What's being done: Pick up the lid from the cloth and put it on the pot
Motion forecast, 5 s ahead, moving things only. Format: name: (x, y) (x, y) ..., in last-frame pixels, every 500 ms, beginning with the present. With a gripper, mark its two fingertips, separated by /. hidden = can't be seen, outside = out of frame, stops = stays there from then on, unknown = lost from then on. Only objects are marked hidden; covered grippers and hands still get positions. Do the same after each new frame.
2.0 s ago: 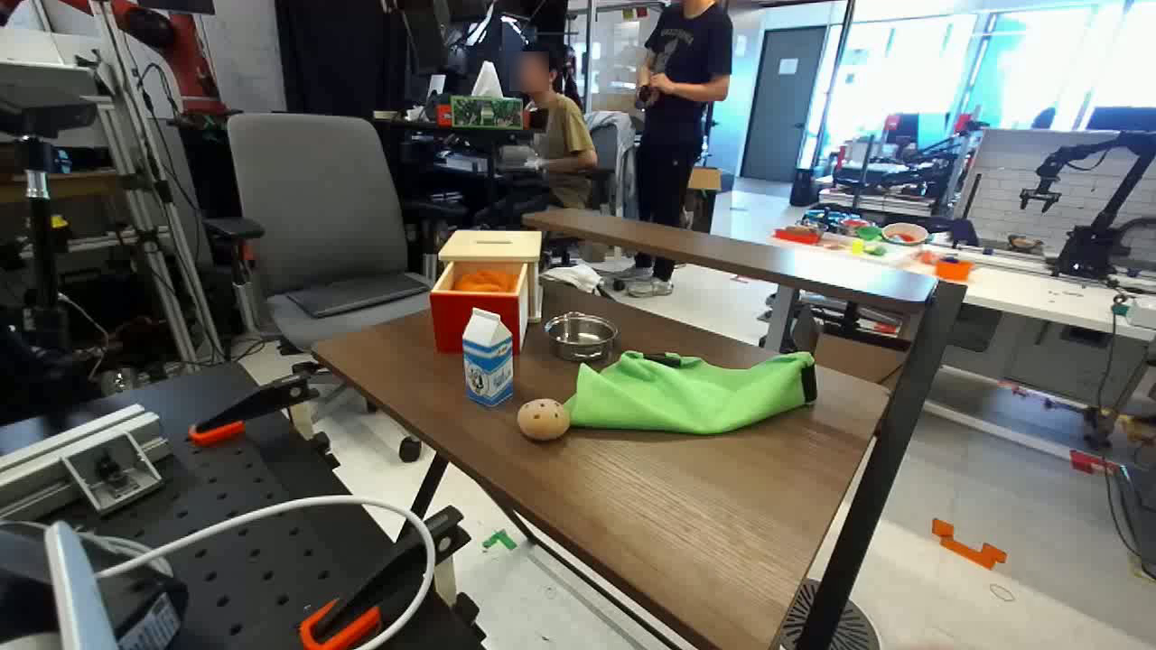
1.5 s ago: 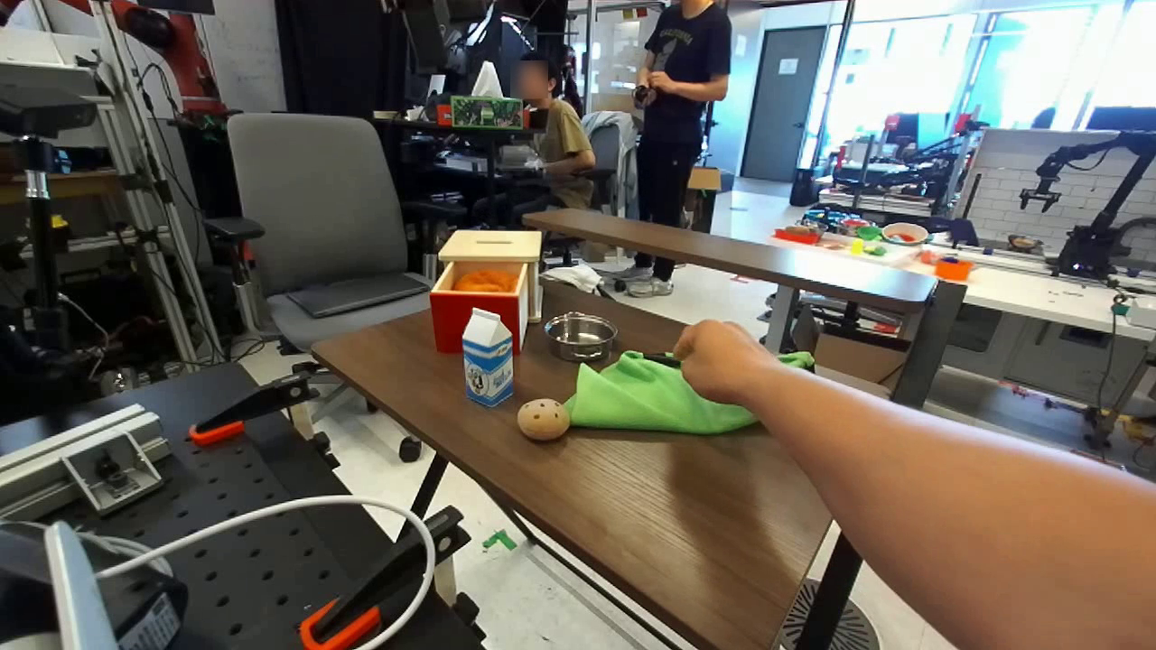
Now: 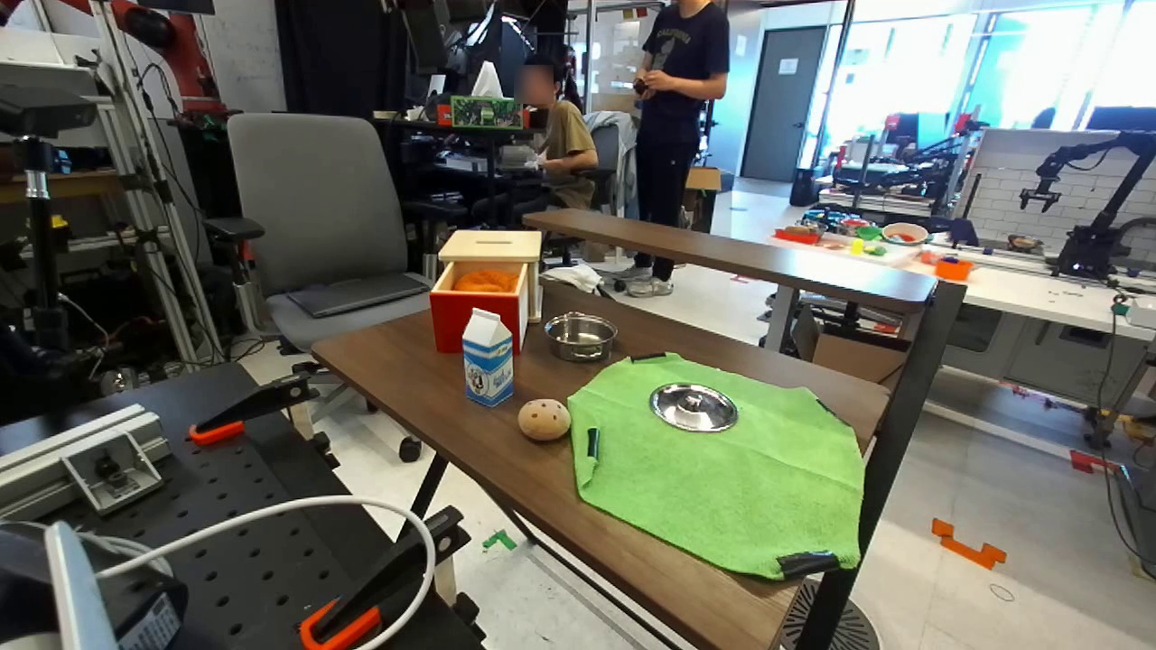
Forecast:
gripper: (470, 19)/(438, 62) (470, 19)/(438, 62) (469, 20)/(436, 64) (445, 116)/(457, 142) (558, 256)/(571, 261) (564, 274)/(585, 272) (588, 231)/(623, 214) (679, 229)/(699, 197) (677, 228)/(697, 197) (681, 249)/(694, 216) (728, 317)/(709, 274)

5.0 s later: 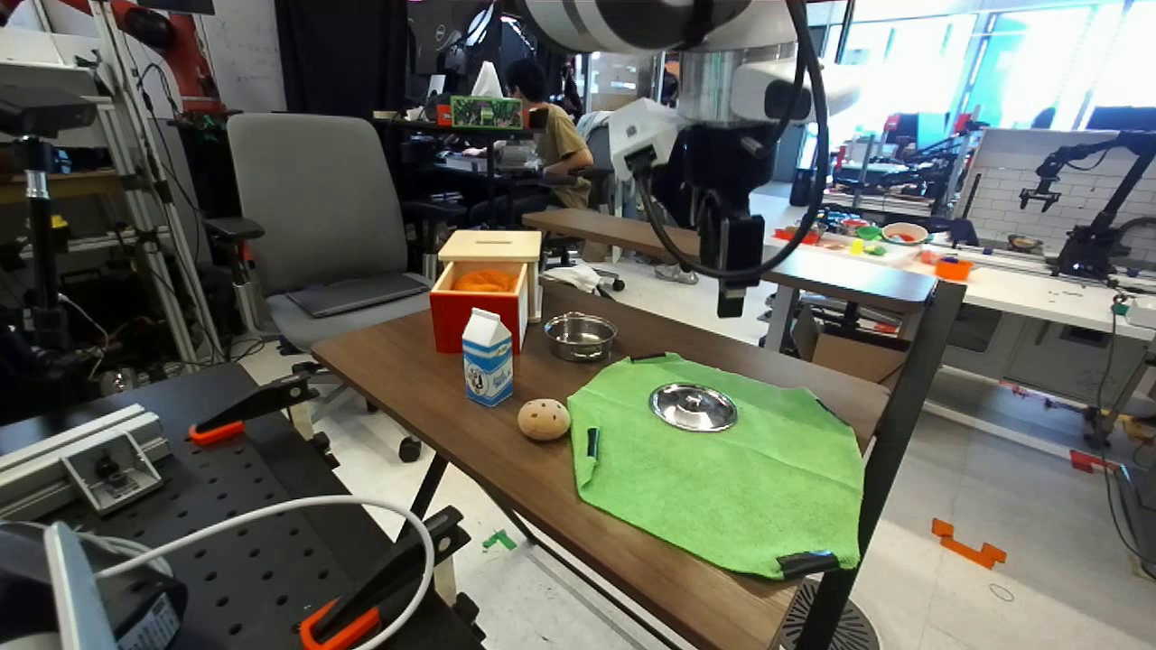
round silver lid: (694, 406) (694, 406) (694, 406) (694, 406) (694, 406) (694, 406) (694, 407) (694, 407) (686, 375) (660, 318) (616, 310)
gripper: (728, 317)/(709, 274) (718, 380)/(696, 333) (726, 383)/(703, 336) (722, 414)/(699, 367) (702, 426)/(681, 381) (711, 424)/(689, 381) (704, 418)/(695, 399) (701, 412)/(696, 403) (695, 381)/(690, 372) (670, 311)/(665, 303) (621, 311)/(616, 304)

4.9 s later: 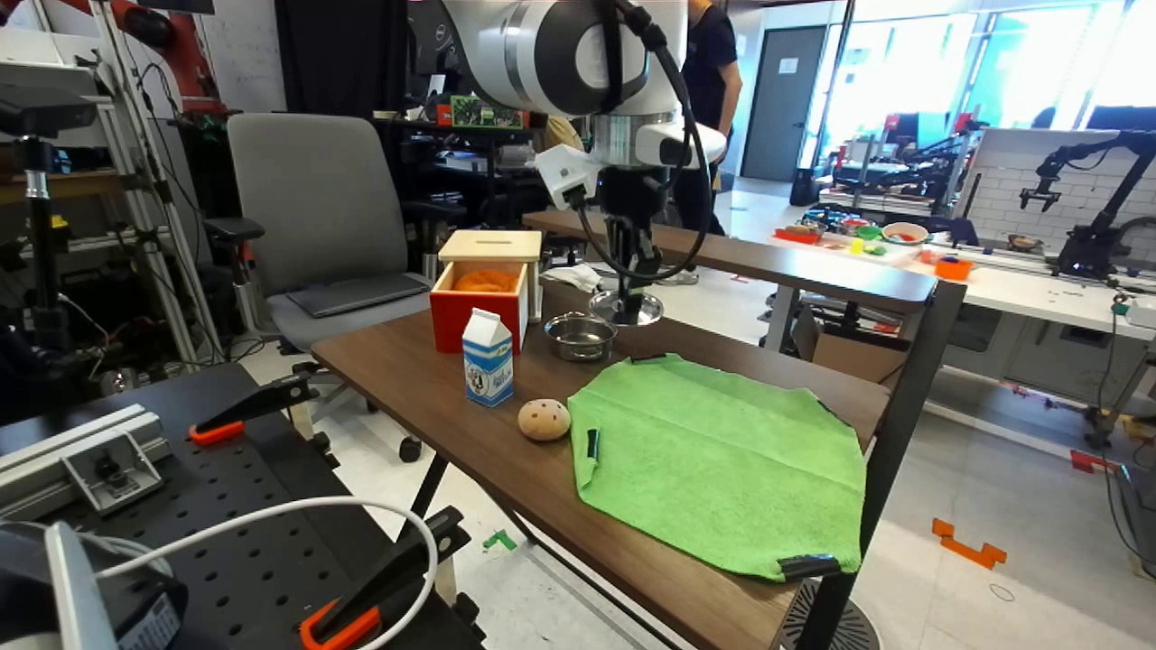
round silver lid: (625, 307) (592, 317) (582, 321) stops
gripper: (632, 309)/(628, 302) (596, 319)/(591, 312) (589, 323)/(584, 316) stops

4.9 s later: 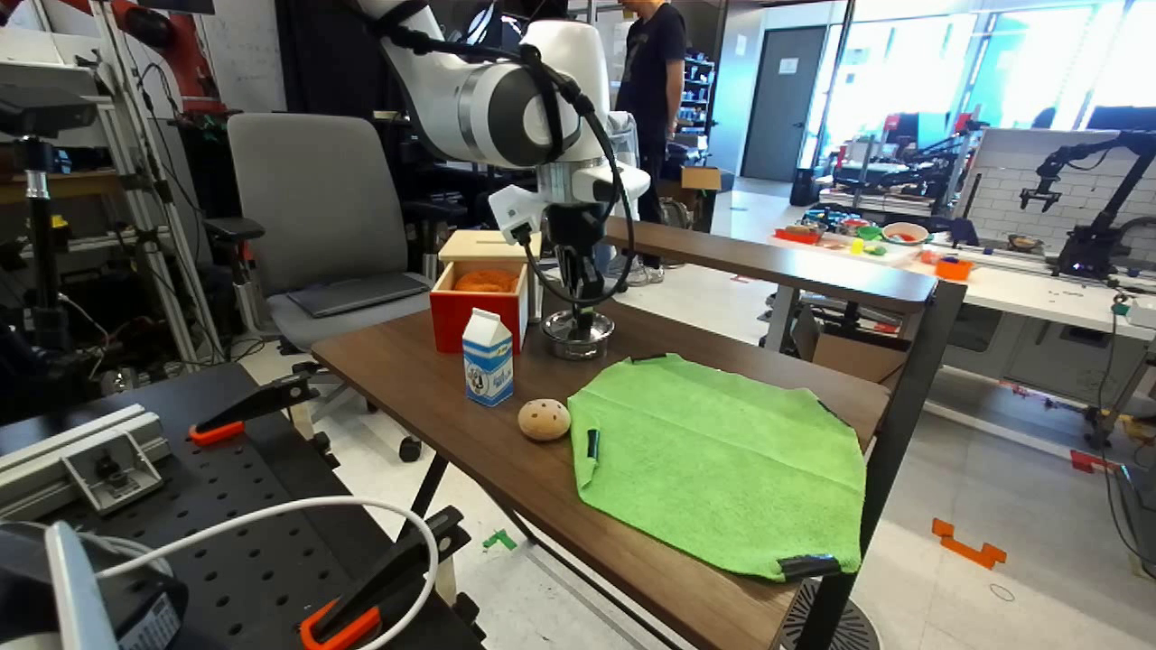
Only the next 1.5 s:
gripper: (585, 325)/(581, 319) (582, 330)/(575, 319) (578, 343)/(562, 318) (581, 310)/(564, 283)

